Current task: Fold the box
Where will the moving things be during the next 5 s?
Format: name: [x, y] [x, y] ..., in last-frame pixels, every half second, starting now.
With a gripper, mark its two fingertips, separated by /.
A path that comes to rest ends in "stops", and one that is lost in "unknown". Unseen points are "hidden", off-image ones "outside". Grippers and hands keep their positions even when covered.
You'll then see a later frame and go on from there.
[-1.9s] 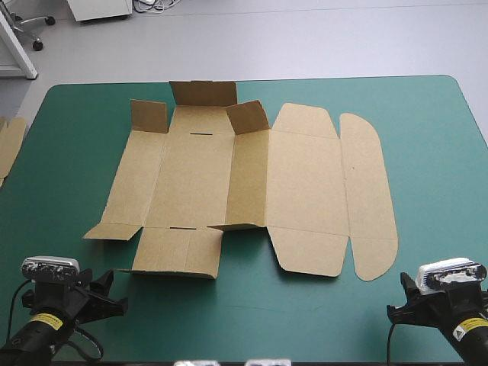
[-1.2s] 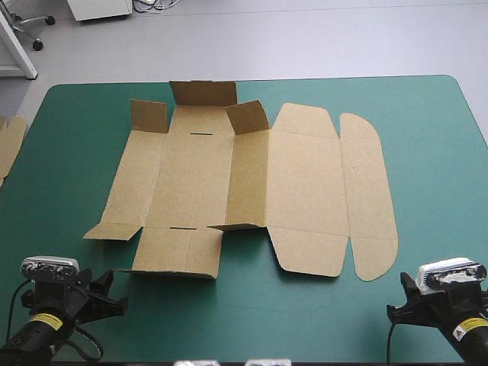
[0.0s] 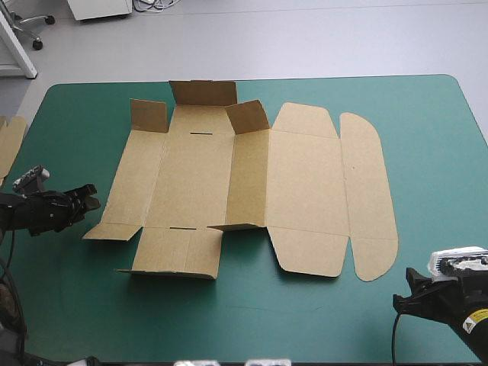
brown cardboard box: [248, 187] [248, 187] [260, 185] [261, 184] [262, 183] [263, 182] [266, 182] [264, 185] [257, 190] [250, 196] [253, 192]
left gripper: [88, 197]/[100, 204] [108, 203]/[115, 197] [124, 199]/[128, 194] [135, 190]/[139, 186] [146, 181]/[149, 177] [148, 179]/[150, 176] [151, 181]/[153, 179] [158, 169]/[160, 167] [169, 137]/[172, 135] [181, 105]/[185, 103] [199, 88]/[201, 90]
right gripper: [408, 268]/[438, 268] [411, 270]/[442, 269] [414, 265]/[445, 265] [414, 265]/[445, 265] [415, 265]/[445, 265] [415, 264]/[445, 264] [415, 261]/[446, 262] [419, 255]/[451, 255] [426, 246]/[460, 245] [433, 237]/[469, 234] [443, 229]/[480, 226]

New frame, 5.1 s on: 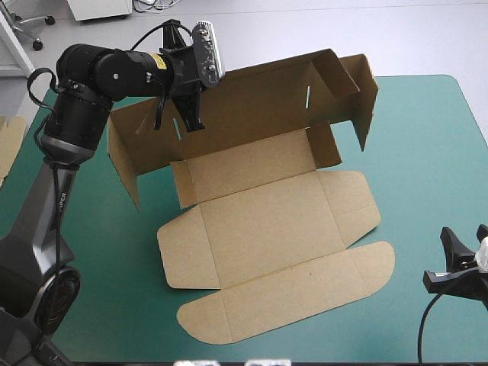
brown cardboard box: [255, 191] [260, 203] [273, 213] [282, 219] [293, 217] [293, 225] [293, 227] stops
left gripper: [203, 85]/[205, 88] [226, 108]/[228, 111] [250, 122]/[251, 126] [247, 135]/[249, 139] [264, 133]/[265, 138] [267, 143]/[267, 148] [269, 145]/[268, 149] [264, 143]/[264, 147] stops
right gripper: [445, 227]/[483, 225] [448, 232]/[486, 230] [451, 233]/[486, 230] [451, 233]/[486, 231] [451, 236]/[486, 234] [458, 241]/[486, 238] [457, 233]/[486, 231] [449, 217]/[479, 215] [439, 177]/[467, 178] [432, 116]/[456, 120] [404, 90]/[424, 96]

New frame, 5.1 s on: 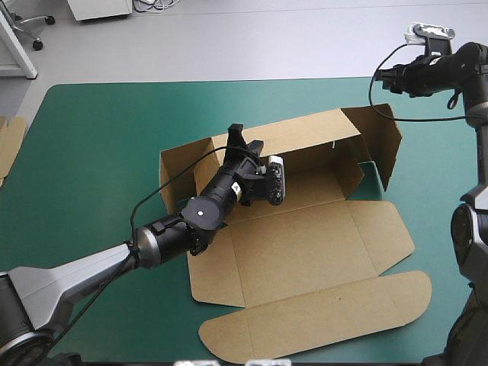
brown cardboard box: [293, 229] [291, 230] [290, 230] [289, 231] [288, 232] [287, 232] [282, 236] stops
right gripper: [393, 88]/[413, 94] [368, 106]/[374, 109] [365, 111]/[369, 114] [365, 125]/[367, 129] [361, 145]/[362, 149] [356, 153]/[357, 157] [355, 156]/[356, 160] [351, 165]/[352, 170] [339, 168]/[341, 172] [328, 170]/[329, 174] [332, 161]/[334, 164]

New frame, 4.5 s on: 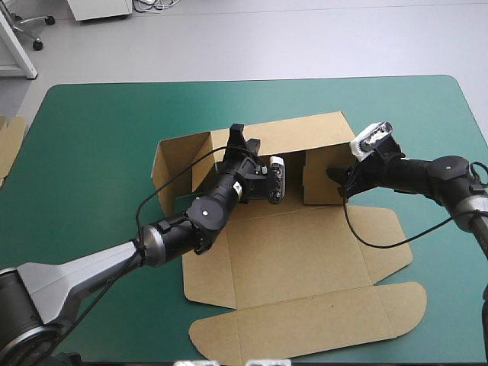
brown cardboard box: [281, 236] [280, 237] [283, 238] [288, 242] [289, 248] [289, 249] [289, 249] [290, 248] [290, 246] [291, 244] [292, 243]
left gripper: [258, 140]/[258, 145] [258, 138]/[258, 142] [258, 137]/[259, 144] [270, 141]/[269, 156] [291, 147]/[289, 169] [299, 125]/[294, 148] [210, 60]/[212, 80] [144, 68]/[153, 83] [111, 120]/[126, 130] [78, 173]/[100, 176] [69, 188]/[92, 190]
right gripper: [327, 170]/[329, 174] [332, 161]/[334, 164] [338, 153]/[340, 156] [338, 152]/[340, 156] [332, 154]/[334, 158] [331, 156]/[333, 160] [332, 156]/[334, 160] [337, 154]/[339, 158] [343, 151]/[346, 155] [349, 148]/[352, 151] [352, 146]/[355, 149]

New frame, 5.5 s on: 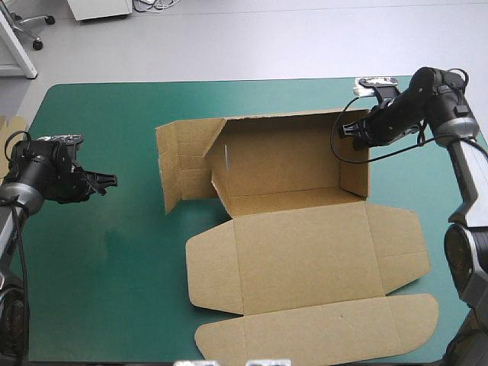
brown cardboard box: [294, 242] [302, 231] [302, 230] [302, 230] [302, 230] [298, 229] [298, 224] [299, 226] [297, 231] stops
right gripper: [354, 144]/[357, 147] [348, 133]/[352, 135] [357, 126]/[360, 128] [358, 153]/[362, 155] [341, 166]/[345, 168] [341, 165]/[344, 167] [345, 156]/[349, 158] [349, 155]/[353, 157] [349, 162]/[353, 164] [347, 142]/[352, 143] [340, 138]/[352, 139]

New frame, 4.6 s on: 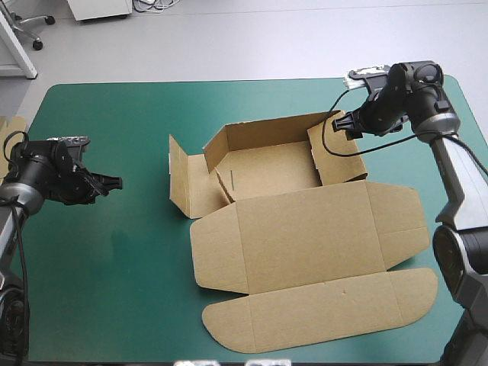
brown cardboard box: [298, 232] [298, 232] [298, 231] [301, 232] [313, 224] [308, 211] [302, 199] [299, 190] [299, 189] [301, 187] [304, 187]
left gripper: [77, 187]/[99, 189] [77, 187]/[99, 189] [78, 188]/[100, 190] [78, 188]/[100, 191] [79, 186]/[101, 188] [117, 174]/[131, 177] [155, 161]/[160, 165] [183, 150]/[184, 154] [193, 139]/[193, 143] [197, 125]/[198, 128] [207, 119]/[208, 122]
right gripper: [347, 136]/[352, 138] [339, 139]/[352, 139] [335, 159]/[355, 159] [343, 159]/[352, 159] [357, 148]/[361, 148] [357, 137]/[361, 138] [357, 127]/[361, 128] [357, 119]/[361, 121] stops

